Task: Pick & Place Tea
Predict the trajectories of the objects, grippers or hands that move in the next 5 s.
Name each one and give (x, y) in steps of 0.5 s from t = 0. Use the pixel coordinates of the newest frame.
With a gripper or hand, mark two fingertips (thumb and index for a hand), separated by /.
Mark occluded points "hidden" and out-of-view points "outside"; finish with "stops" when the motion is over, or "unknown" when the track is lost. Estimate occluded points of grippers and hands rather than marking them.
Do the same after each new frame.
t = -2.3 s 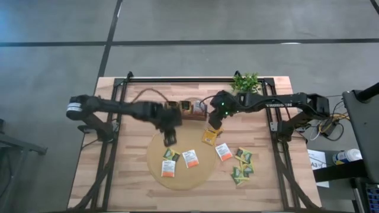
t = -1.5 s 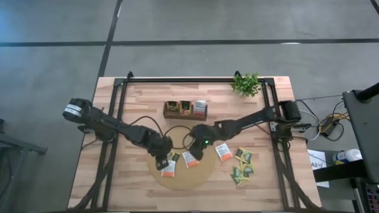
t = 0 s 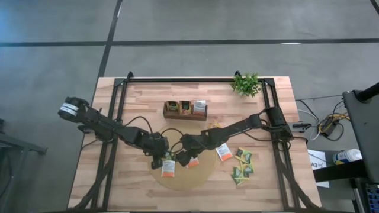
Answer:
robot's left gripper: (165, 155)/(165, 157) (163, 155)/(164, 158) (164, 156)/(165, 158) (165, 155)/(165, 157) (167, 155)/(168, 157) (170, 157)/(170, 160) (169, 157)/(170, 160) (169, 158)/(170, 160) (169, 158)/(170, 160) (171, 157)/(172, 160) (170, 147)/(171, 149)
robot's right gripper: (179, 160)/(183, 158) (179, 160)/(182, 157) (177, 159)/(180, 157) (174, 157)/(178, 154) (177, 157)/(181, 154) (180, 157)/(185, 154) (180, 159)/(184, 157) (181, 159)/(185, 157) (179, 159)/(183, 158) (180, 154)/(180, 154) (186, 128)/(186, 128)

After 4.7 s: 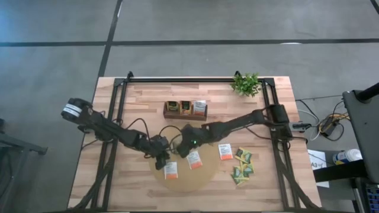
green tea packet: (176, 149) hidden hidden hidden hidden hidden hidden hidden hidden hidden (168, 120)
robot's left gripper: (169, 157)/(170, 159) (166, 135)/(167, 137) (156, 124)/(158, 125) (150, 119)/(152, 120) (159, 123)/(160, 125) (166, 122)/(168, 126) (170, 122)/(172, 126) (172, 124)/(173, 126) (173, 124)/(173, 124) (171, 125)/(171, 125) (162, 118)/(162, 118)
robot's right gripper: (182, 146)/(182, 146) (186, 119)/(186, 119) (179, 110)/(179, 110) (177, 109)/(177, 109) (176, 120)/(176, 120) (176, 123)/(176, 123) (175, 124)/(175, 124) (175, 124)/(175, 124) (176, 125)/(175, 124) (179, 123)/(178, 115) (179, 122)/(179, 115)

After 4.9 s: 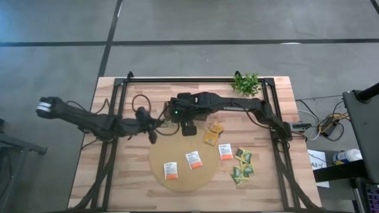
green tea packet: (169, 121) (166, 115) (167, 112) (167, 108) (169, 107) (173, 107) (174, 107) (174, 106) (175, 105) stops
robot's left gripper: (164, 122)/(164, 122) (158, 114)/(158, 114) (160, 114)/(160, 114) (162, 105)/(162, 105) (169, 104)/(169, 104) (174, 103)/(174, 103) (173, 104)/(173, 104) (174, 103)/(174, 103) (174, 102)/(174, 102) (174, 100)/(174, 101) (165, 104)/(166, 106)
robot's right gripper: (181, 120)/(181, 113) (176, 129)/(175, 124) (176, 106)/(177, 101) (176, 101)/(178, 97) (178, 96)/(180, 93) (180, 102)/(182, 99) (180, 102)/(181, 99) (180, 102)/(180, 99) stops

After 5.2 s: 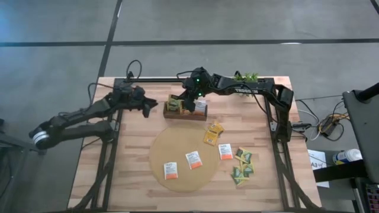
green tea packet: (174, 103) (173, 111) stops
robot's left gripper: (157, 102)/(158, 104) (154, 101)/(156, 103) (154, 106)/(155, 108) (154, 106)/(156, 108) (154, 106)/(156, 108) (155, 107)/(156, 108) (155, 106)/(157, 108) (159, 110)/(161, 112) (160, 134)/(161, 137) (162, 141)/(163, 143) (170, 145)/(171, 148)
robot's right gripper: (178, 99)/(178, 99) (176, 110)/(176, 110) (174, 107)/(174, 107) (175, 108)/(175, 108) (176, 109)/(176, 109) (175, 109)/(175, 105) (187, 107)/(187, 104) (208, 113)/(209, 110) (216, 128)/(217, 125) (229, 142)/(230, 140) (242, 151)/(245, 148)

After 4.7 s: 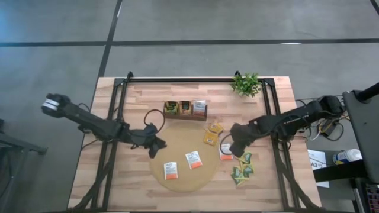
hand on the right: outside outside outside outside outside outside outside outside outside (362, 158)/(364, 134) (333, 123)/(332, 100)
robot's left gripper: (165, 143)/(166, 146) (173, 145)/(174, 149) (176, 144)/(177, 147) (176, 144)/(177, 147) (176, 143)/(178, 146) (176, 143)/(178, 146) (177, 140)/(179, 143) stops
robot's right gripper: (235, 147)/(237, 145) (244, 153)/(247, 150) (245, 155)/(248, 152) (243, 154)/(246, 151) stops

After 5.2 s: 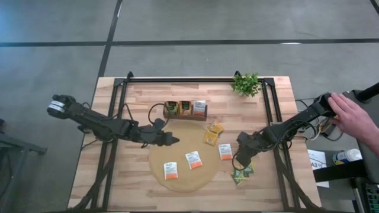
robot's left gripper: (177, 140)/(180, 140) (177, 140)/(180, 140) (177, 139)/(180, 140) (177, 139)/(180, 139) (177, 139)/(179, 139) (177, 139)/(179, 140) (177, 133)/(179, 134) (177, 134)/(179, 135) (178, 137)/(180, 139) (193, 135)/(195, 137) (204, 142)/(205, 145)
robot's right gripper: (242, 155)/(244, 152) (242, 155)/(244, 152) (242, 155)/(244, 152) (242, 155)/(244, 152) (242, 155)/(244, 152) (240, 155)/(242, 152) (232, 158)/(234, 156) (229, 159)/(231, 156) (226, 157)/(229, 155) (220, 137)/(224, 136) (216, 138)/(220, 135)

